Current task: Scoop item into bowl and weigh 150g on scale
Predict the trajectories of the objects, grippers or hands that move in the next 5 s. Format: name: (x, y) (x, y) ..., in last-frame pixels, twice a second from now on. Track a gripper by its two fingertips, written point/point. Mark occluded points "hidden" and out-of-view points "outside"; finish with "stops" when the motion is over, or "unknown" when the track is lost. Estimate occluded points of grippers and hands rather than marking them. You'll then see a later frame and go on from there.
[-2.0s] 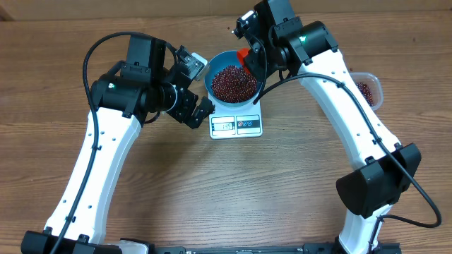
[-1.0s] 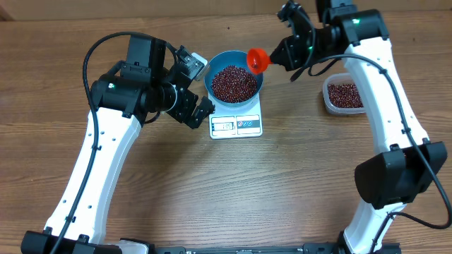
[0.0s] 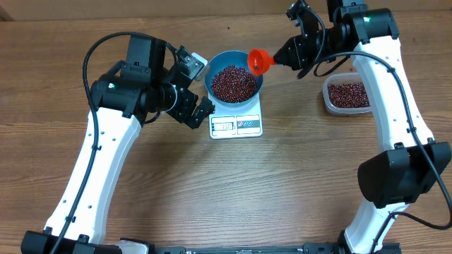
red scoop with blue handle tip: (265, 61) (308, 58) (350, 58) (379, 75) (370, 88) (368, 88) (364, 89) (370, 90) (370, 93) (360, 101) (356, 104)
robot's right gripper: (278, 60)/(278, 60) (292, 61)/(292, 61) (375, 62)/(375, 62) (392, 78)/(392, 78) (373, 84)/(373, 84) (369, 84)/(369, 84) (370, 85)/(370, 85) (377, 81)/(377, 81) (377, 101)/(377, 101) (361, 92)/(372, 108) (356, 100)/(374, 125)

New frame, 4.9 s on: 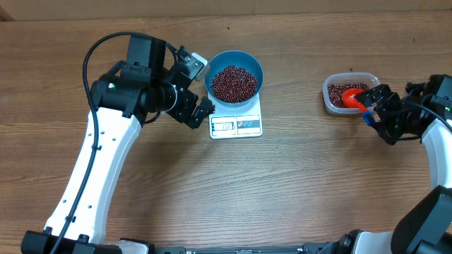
robot's left gripper: (184, 88)/(213, 109) (184, 88)/(213, 109) (184, 88)/(213, 109) (184, 88)/(213, 109) (184, 89)/(213, 109) (184, 89)/(213, 109) (184, 89)/(213, 109) (184, 89)/(213, 109) (184, 89)/(213, 109) (184, 89)/(213, 109) (171, 82)/(204, 106)
robot's right gripper: (355, 100)/(373, 125) (355, 104)/(376, 128) (371, 107)/(404, 125) (362, 113)/(399, 121) (354, 104)/(402, 99) (341, 128)/(386, 125) (327, 140)/(367, 136) (325, 143)/(363, 140) stops

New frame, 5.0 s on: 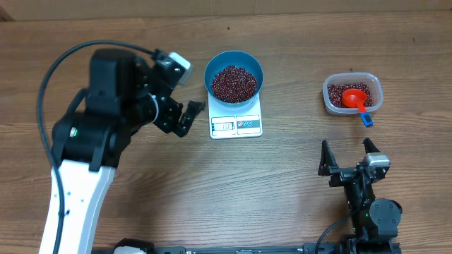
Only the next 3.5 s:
robot's left gripper: (169, 80)/(202, 105) (148, 102)/(186, 121) (146, 136)/(182, 151) (139, 144)/(176, 154) stops

